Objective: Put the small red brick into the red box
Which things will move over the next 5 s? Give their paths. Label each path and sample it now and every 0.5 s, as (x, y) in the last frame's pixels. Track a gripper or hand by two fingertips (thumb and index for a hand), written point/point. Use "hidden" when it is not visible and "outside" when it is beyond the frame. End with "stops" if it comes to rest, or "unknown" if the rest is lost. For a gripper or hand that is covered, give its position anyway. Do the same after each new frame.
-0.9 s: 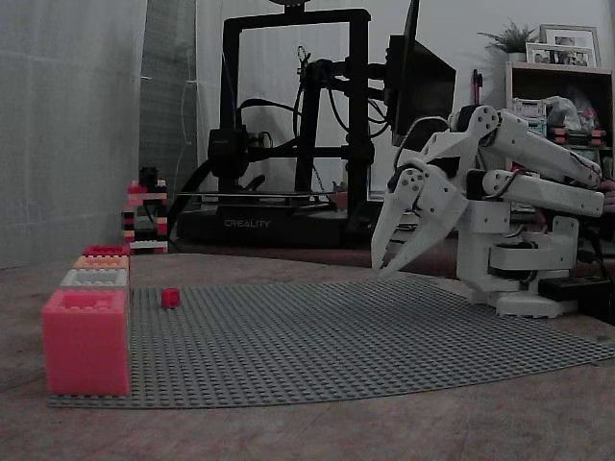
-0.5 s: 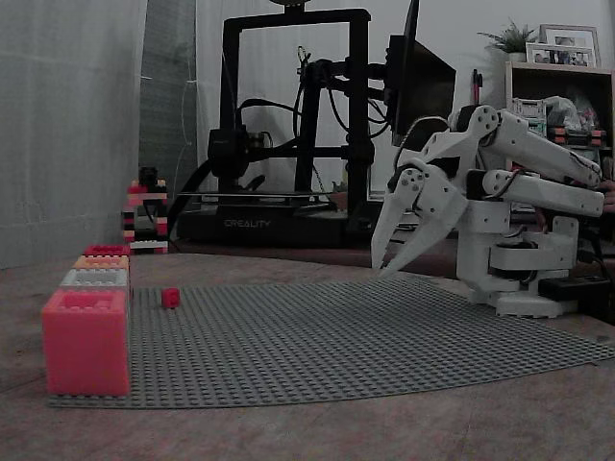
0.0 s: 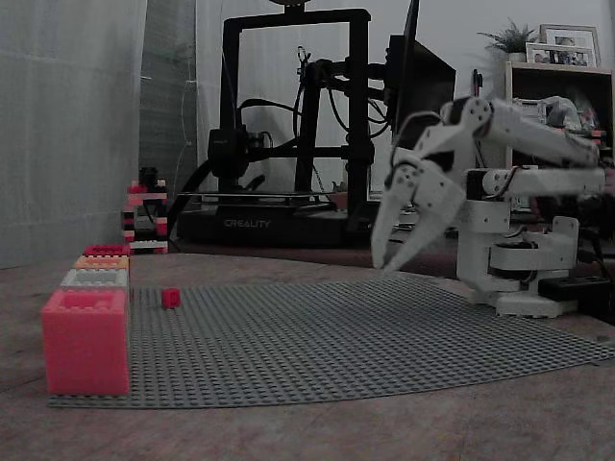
small red brick: (170, 298) (170, 298) (170, 298) (170, 298) (170, 298) (173, 298) (157, 268) (126, 218) (111, 230) hidden hidden
human hand: (602, 182)/(605, 178) (578, 143)/(574, 152) (562, 136)/(554, 147) (555, 136)/(544, 147) (550, 140)/(540, 150) (548, 141)/(538, 151) (546, 142)/(536, 152) (544, 144)/(534, 153) (543, 144)/(533, 154) (554, 135)/(548, 145) (587, 150)/(583, 158)
gripper: (382, 274)/(382, 274) (303, 256)/(287, 249) (209, 269)/(193, 261) (187, 281)/(172, 273) (181, 298)/(166, 290) (175, 305)/(163, 298) (176, 290)/(172, 287) (126, 208)/(123, 204) (109, 235)/(106, 231) (113, 250)/(103, 235) (185, 181)/(185, 181)

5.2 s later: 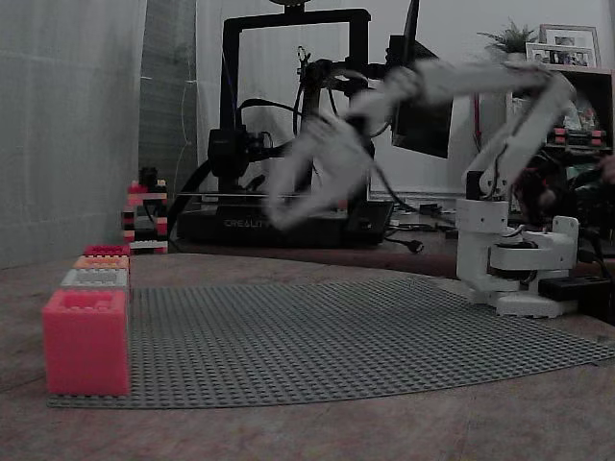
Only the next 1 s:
human hand: (604, 160)/(601, 167) (601, 185)/(604, 187) outside
gripper: (269, 221)/(269, 221) (368, 275)/(368, 275) (381, 278)/(381, 278)

